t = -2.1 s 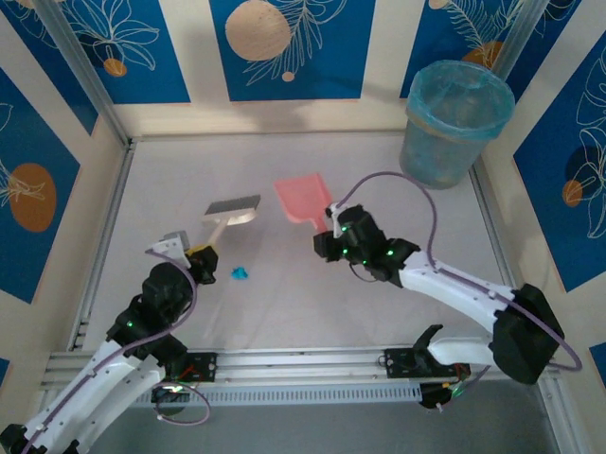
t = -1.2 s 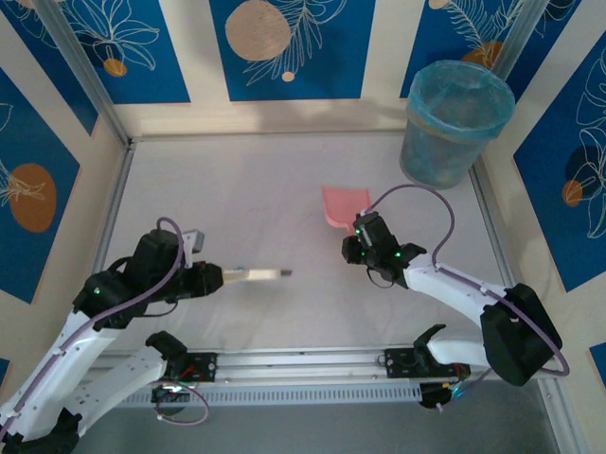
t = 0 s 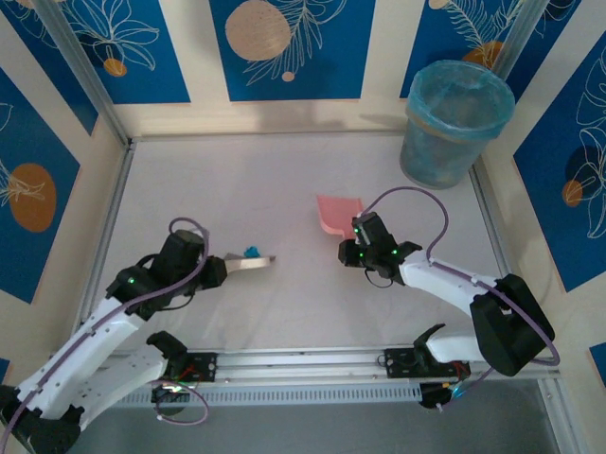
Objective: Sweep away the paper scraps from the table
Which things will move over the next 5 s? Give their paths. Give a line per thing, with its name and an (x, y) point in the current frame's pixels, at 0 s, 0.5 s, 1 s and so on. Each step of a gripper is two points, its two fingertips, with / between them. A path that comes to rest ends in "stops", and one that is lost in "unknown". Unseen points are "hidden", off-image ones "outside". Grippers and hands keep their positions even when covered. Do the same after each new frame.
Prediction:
cream hand brush: (241, 264) (234, 239) (174, 265) (192, 269) (210, 264) (227, 229) (229, 203) (228, 202) (236, 211) (242, 222) (237, 235)
pink dustpan: (341, 218) (340, 219) (339, 219) (338, 219) (333, 221) (305, 228) (274, 238) (243, 273) (248, 267) (250, 262) (250, 261)
blue paper scrap: (252, 253) (270, 226) (268, 226) (268, 226) (268, 226) (268, 226) hidden (268, 226) stops
green paper scrap: hidden (191, 278) (191, 278) (200, 267) (210, 251) (223, 224) (227, 220) (227, 220) (229, 225) (235, 238) (236, 247)
robot's left gripper: (216, 269)/(223, 268) (211, 250)/(218, 249) (148, 290)/(155, 286) (162, 302)/(169, 298) (192, 278)/(198, 275) (207, 240)/(213, 236) (205, 216)/(211, 212) (209, 213)/(215, 209) (217, 218)/(223, 214) (218, 237)/(223, 234) (199, 237)/(205, 233)
robot's right gripper: (344, 250)/(351, 251) (344, 250)/(350, 251) (343, 251)/(350, 251) (343, 250)/(350, 251) (341, 251)/(347, 251) (320, 259)/(327, 257) (295, 271)/(301, 266) (275, 297)/(280, 291) (282, 288)/(286, 282) stops

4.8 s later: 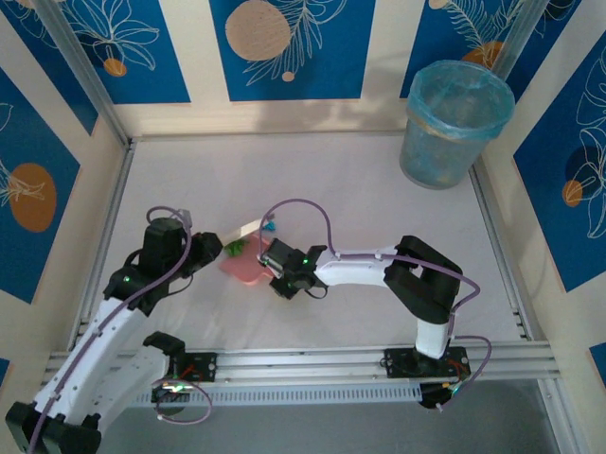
cream hand brush: (241, 233) (232, 237) (242, 242) (237, 233) (219, 213) (229, 229) (230, 227) (231, 223) (231, 224) (229, 226) (221, 230)
pink dustpan: (250, 261) (251, 260) (252, 259) (259, 252) (282, 232) (347, 184) (403, 117) (452, 72) (430, 59) (354, 92) (300, 205)
green paper scrap: (236, 247) (237, 246) (251, 256) (262, 256) (284, 239) (348, 191) (404, 127) (463, 91) hidden hidden hidden
robot's left gripper: (213, 244)/(218, 240) (201, 242)/(207, 239) (220, 252)/(225, 250) (203, 246)/(208, 243) (193, 239)/(198, 236) (207, 246)/(212, 243) (208, 249)/(213, 246) (207, 246)/(211, 243) (207, 248)/(212, 245) (206, 250)/(211, 247) (199, 252)/(204, 249)
robot's right gripper: (281, 285)/(286, 279) (282, 284)/(287, 278) (283, 283)/(288, 278) (289, 282)/(294, 277) (302, 266)/(308, 262) (349, 237)/(357, 236) (390, 156)/(398, 159) (436, 100)/(437, 108) (433, 74)/(430, 83) (343, 133)/(348, 138) (313, 244)/(320, 242)

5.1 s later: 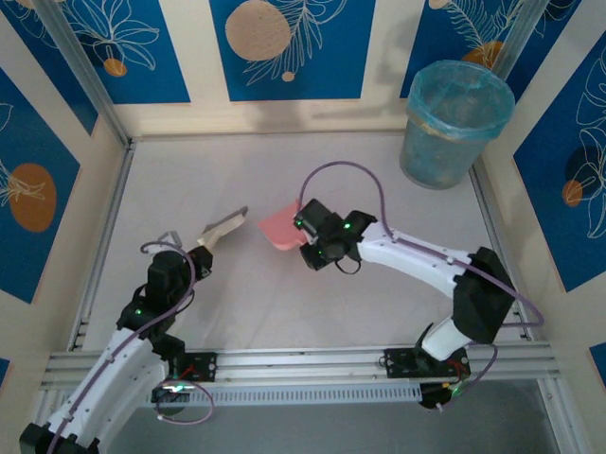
cream hand brush: (220, 231) (227, 229) (241, 226) (260, 229) (275, 231) (270, 227) (264, 219) (254, 216) (242, 214) (246, 221) (248, 222)
pink dustpan: (289, 228) (292, 249) (286, 248) (287, 245) (288, 242) (297, 234) (299, 227) (316, 213) (336, 198) (395, 129) (458, 85)
blue paper scrap: hidden (268, 226) (268, 226) hidden hidden (299, 224) (295, 222) (307, 217) (323, 212) (377, 137) hidden
robot's left gripper: (200, 252)/(205, 249) (208, 248)/(213, 245) (220, 242)/(225, 240) (232, 244)/(237, 242) (248, 245)/(253, 244) (241, 239)/(245, 238) (234, 239)/(239, 238) (217, 238)/(221, 237) (215, 241)/(220, 239) (221, 245)/(226, 243) (222, 246)/(227, 244)
robot's right gripper: (312, 256)/(319, 252) (318, 273)/(324, 268) (311, 271)/(317, 266) (312, 270)/(317, 266) (313, 268)/(319, 264) (320, 264)/(326, 260) (321, 257)/(327, 253) (330, 248)/(337, 244) (347, 237)/(355, 235) (384, 172)/(391, 174) (438, 112)/(439, 120)

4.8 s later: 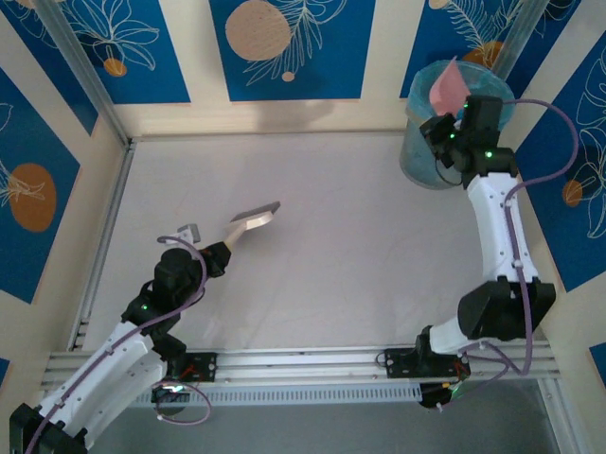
cream hand brush: (248, 222) (249, 222) (250, 224) (247, 224) (244, 223) (241, 222) (248, 225) (254, 219) (268, 219) stops
pink dustpan: (451, 93) (469, 74) (465, 59) (419, 109) (374, 159) (329, 209) stops
robot's left gripper: (222, 245)/(227, 243) (223, 246)/(228, 244) (224, 246)/(229, 244) (224, 245)/(229, 243) (211, 241)/(216, 239) (218, 245)/(224, 243) (225, 245)/(231, 244) (232, 235)/(238, 234) (250, 232)/(257, 232) (248, 235)/(266, 234) (232, 224)/(264, 220)
robot's right gripper: (424, 129)/(429, 136) (447, 93)/(445, 101) (444, 83)/(442, 91) (340, 102)/(345, 106) (317, 202)/(324, 203) (328, 237)/(335, 238) (325, 236)/(336, 238) (330, 231)/(349, 235) (367, 222)/(387, 233) (372, 220)/(392, 232) (371, 218)/(394, 231)

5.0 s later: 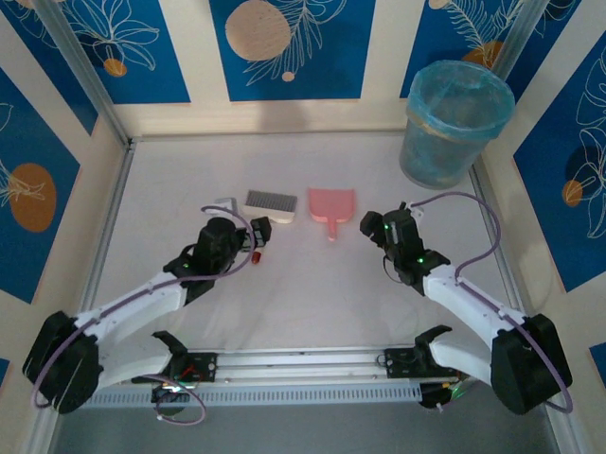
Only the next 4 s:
robot's left gripper: (232, 223)/(264, 219) (198, 177)/(233, 167) (144, 210)/(177, 194) (153, 215)/(186, 204) (163, 204)/(195, 198) (174, 203)/(206, 200) (175, 203)/(207, 201) (154, 196)/(189, 190) (181, 222)/(214, 224)
robot's right gripper: (371, 218)/(394, 231) (403, 194)/(434, 209) (399, 211)/(431, 217) (373, 211)/(403, 206) (382, 211)/(413, 210) stops

